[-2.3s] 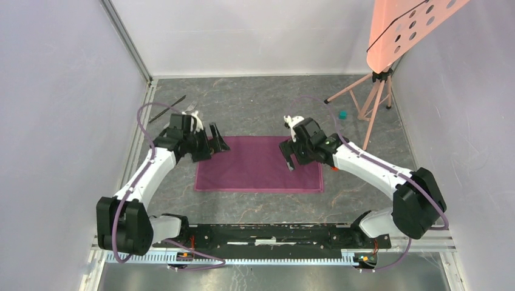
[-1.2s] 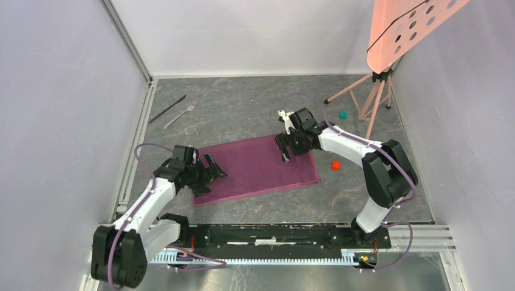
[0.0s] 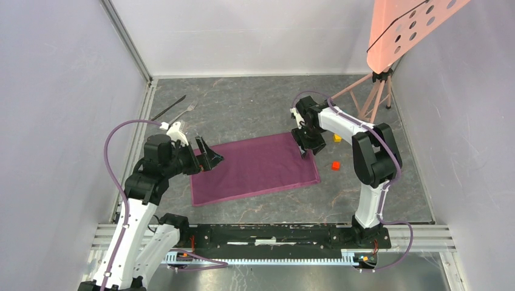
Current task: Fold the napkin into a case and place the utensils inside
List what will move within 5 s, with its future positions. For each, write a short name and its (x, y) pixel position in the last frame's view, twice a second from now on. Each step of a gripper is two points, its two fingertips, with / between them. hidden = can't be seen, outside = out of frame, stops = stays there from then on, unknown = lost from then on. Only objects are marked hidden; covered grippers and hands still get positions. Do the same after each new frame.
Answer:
purple cloth napkin: (253, 168) (254, 168) (254, 167) (260, 167) (270, 167) (262, 170) (248, 173) (243, 174) stops
robot's right gripper: (304, 157)/(314, 154) (304, 158)/(313, 155) (310, 157)/(312, 157) (312, 156)/(312, 156) (327, 147)/(327, 147) (297, 153)/(297, 153) (249, 166)/(249, 166) (234, 173)/(234, 173) (225, 175)/(225, 175) (223, 177)/(223, 177) (220, 176)/(233, 169)

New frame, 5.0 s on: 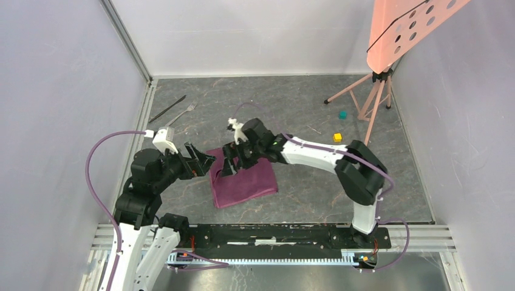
purple cloth napkin: (242, 174) (242, 174) (242, 174) (242, 174) (242, 174) (242, 174) (240, 172) (239, 170) (238, 170) (248, 167) (262, 163)
robot's left gripper: (196, 159)/(214, 156) (196, 159)/(215, 156) (197, 159)/(215, 156) (197, 159)/(215, 156) (197, 160)/(216, 156) (212, 164)/(221, 161) (210, 158)/(216, 155) (209, 155)/(218, 150) (207, 155)/(216, 150) (206, 147)/(222, 139) (212, 152)/(229, 143)
robot's right gripper: (223, 173)/(237, 167) (234, 164)/(243, 162) (234, 166)/(240, 165) (225, 159)/(225, 159) (213, 151)/(222, 151) (250, 181)/(252, 180) (260, 192)/(262, 191) (257, 187)/(261, 184) (267, 189)/(273, 183) (259, 187)/(264, 183) (266, 143)/(277, 136)

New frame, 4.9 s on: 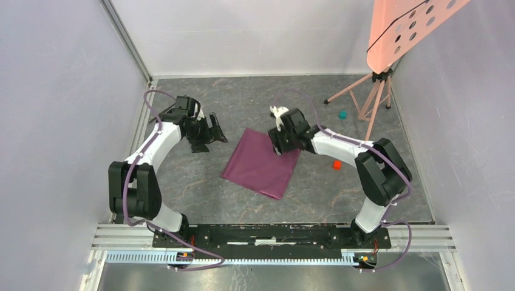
purple cloth napkin: (262, 163) (262, 163) (262, 163) (264, 166) (269, 170) (271, 171) (270, 171) stops
robot's left gripper: (210, 150)/(227, 141) (217, 168)/(234, 163) (218, 175)/(229, 172) (236, 188)/(237, 188) (234, 197)/(245, 193) (234, 201)/(244, 198) (239, 200)/(239, 200) (232, 197)/(241, 196) (244, 158)/(251, 156) (235, 155)/(244, 150) (238, 147)/(248, 141)
robot's right gripper: (275, 150)/(285, 145) (269, 177)/(278, 172) (263, 173)/(271, 168) (268, 171)/(277, 166) (268, 172)/(277, 167) (264, 174)/(274, 168) (264, 173)/(274, 168) (272, 163)/(282, 158) (277, 147)/(287, 145) stops

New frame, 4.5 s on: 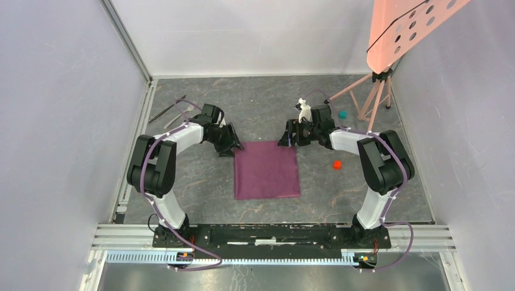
robot's left gripper: (235, 155)/(244, 150) (238, 147)/(248, 141) (228, 167)/(244, 162) (230, 194)/(241, 192) (238, 196)/(240, 195) (240, 197)/(242, 197) (241, 197)/(242, 197) (241, 197)/(242, 197) (241, 197)/(242, 197) stops
robot's right gripper: (279, 144)/(290, 142) (276, 143)/(287, 142) (279, 151)/(291, 147) (293, 183)/(303, 180) (296, 189)/(305, 187) (297, 192)/(303, 191) (296, 192)/(301, 192) (296, 191)/(301, 191) (297, 191)/(301, 191) (297, 187)/(297, 187) (283, 181)/(283, 181)

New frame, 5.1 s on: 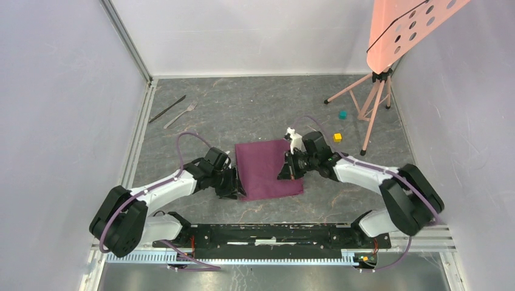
robot's right gripper: (278, 177)/(278, 177) (278, 171)/(281, 169) (302, 193)/(310, 193) (299, 191)/(303, 191) (299, 191)/(302, 191) (301, 191)/(301, 191) (292, 188)/(292, 188) (251, 163)/(251, 163) (240, 153)/(240, 153) (242, 148)/(242, 148) (240, 146)/(240, 146)

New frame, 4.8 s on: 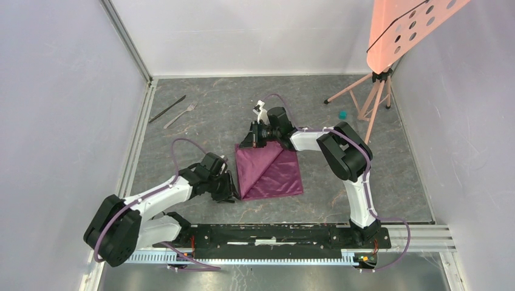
robot's left gripper: (235, 201)/(240, 199) (233, 195)/(242, 193) (238, 195)/(242, 193) (235, 195)/(243, 193) (241, 165)/(247, 162) (243, 143)/(247, 140) (241, 147)/(245, 144) (240, 145)/(244, 143) (236, 140)/(246, 135) (232, 147)/(243, 142) (232, 150)/(237, 148)
robot's right gripper: (240, 146)/(240, 146) (241, 146)/(241, 146) (241, 145)/(241, 145) (242, 142)/(248, 142) (272, 136)/(282, 135) (269, 138)/(278, 137) (271, 138)/(280, 138) (278, 138)/(288, 139) (279, 135)/(290, 134) (242, 171)/(250, 167) (237, 183)/(241, 181)

